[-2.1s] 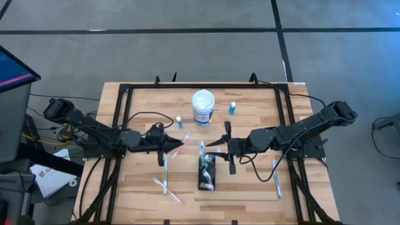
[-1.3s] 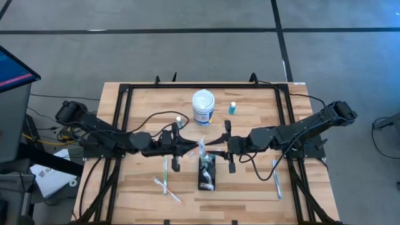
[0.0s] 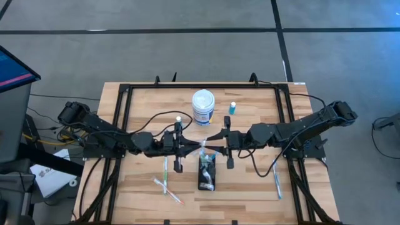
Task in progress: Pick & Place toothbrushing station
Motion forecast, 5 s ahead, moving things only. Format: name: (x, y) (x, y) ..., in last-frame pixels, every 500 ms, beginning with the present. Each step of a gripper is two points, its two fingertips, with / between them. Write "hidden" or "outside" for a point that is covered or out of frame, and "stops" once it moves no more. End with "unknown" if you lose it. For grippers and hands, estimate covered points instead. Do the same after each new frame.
wrapped pink toothbrush: (199, 148) (206, 148) (206, 148) (212, 150) (217, 152) (217, 156) (216, 159) (215, 158) stops
robot's left gripper: (202, 145)/(202, 145) (208, 145)/(208, 145) (208, 145)/(208, 146) (205, 144)/(205, 149) (203, 147)/(203, 154) stops
robot's right gripper: (204, 146)/(204, 140) (204, 148)/(204, 142) (204, 146)/(204, 145) (205, 148)/(205, 148) (213, 147)/(213, 147) (215, 156)/(215, 155) (214, 159)/(214, 158) (213, 156)/(213, 156) (212, 151)/(212, 151) stops

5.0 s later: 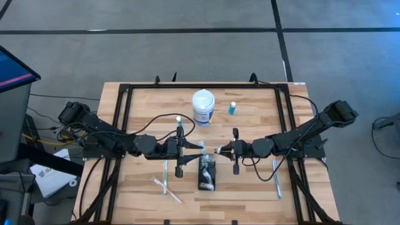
robot's right gripper: (215, 151)/(215, 151) (210, 155)/(210, 153) (212, 157)/(211, 155) (212, 159)/(212, 150) (220, 160)/(219, 154) (236, 165)/(236, 160) (252, 167)/(254, 165) (267, 169)/(270, 168) (273, 170)/(277, 169) stops

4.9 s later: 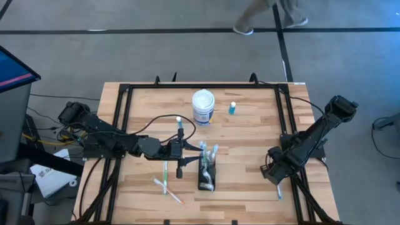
wrapped blue toothbrush: (277, 179) (277, 179) (277, 179) (278, 181) (274, 179) (262, 172) (248, 167) (235, 163) (227, 165) (219, 175) (215, 180)
robot's right gripper: (274, 171)/(279, 169) (275, 169)/(279, 168) (274, 170)/(278, 169) (274, 170)/(275, 170) (270, 168)/(270, 168) (257, 164)/(257, 164) (243, 160)/(243, 160) (230, 159)/(230, 159) (224, 163)/(224, 163) (218, 173)/(218, 173) (215, 181)/(215, 181)

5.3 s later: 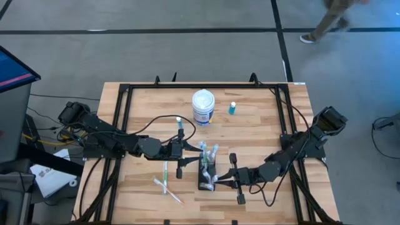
robot's left gripper: (203, 151)/(203, 157) (203, 151)/(203, 157) (203, 151)/(203, 157) (203, 151)/(203, 157) (203, 151)/(203, 157) (203, 151)/(203, 157) (203, 151)/(203, 157) (203, 151)/(203, 157) (203, 151)/(203, 157) (198, 150)/(198, 156) (183, 150)/(184, 154)
robot's right gripper: (214, 181)/(214, 181) (208, 183)/(208, 183) (208, 185)/(208, 185) (208, 185)/(208, 185) (213, 182)/(213, 182) (210, 182)/(210, 182) (210, 182)/(210, 182) (210, 184)/(209, 180) (212, 187)/(210, 178) (218, 181)/(216, 175) (227, 173)/(226, 168)

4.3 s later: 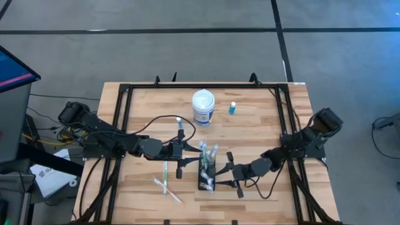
wrapped green toothbrush: (165, 175) (165, 175) (165, 175) (165, 175) (165, 175) (165, 175) (166, 175) (167, 175) (169, 173) (172, 164) (177, 155)
robot's left gripper: (203, 152)/(203, 157) (188, 149)/(188, 154) (175, 155)/(177, 159) (163, 164)/(166, 166) (160, 163)/(162, 165) (161, 166)/(164, 168) (164, 164)/(167, 166) (165, 163)/(168, 165) (167, 162)/(167, 162) (174, 156)/(174, 156) (176, 147)/(176, 147)
robot's right gripper: (215, 183)/(213, 176) (223, 175)/(222, 170) (231, 171)/(231, 166) (232, 170)/(232, 166) (232, 170)/(232, 165) (232, 170)/(232, 165) (232, 170)/(232, 165) (232, 170)/(232, 165) (232, 169)/(232, 164) (232, 169)/(232, 164) (230, 166)/(230, 161)

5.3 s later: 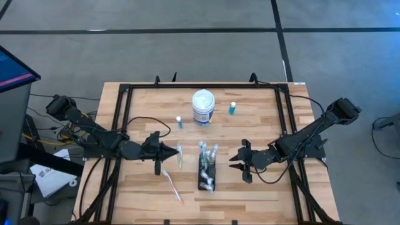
wrapped green toothbrush: (180, 156) (183, 160) (187, 165) (192, 171) (196, 178) (199, 178) (200, 180) stops
robot's left gripper: (179, 151)/(179, 151) (184, 156)/(184, 156) (185, 162)/(185, 162) (192, 174)/(192, 174) (194, 174)/(194, 174) (197, 174)/(197, 174) (197, 177)/(197, 177) (199, 179)/(199, 179) (200, 181)/(200, 181) stops

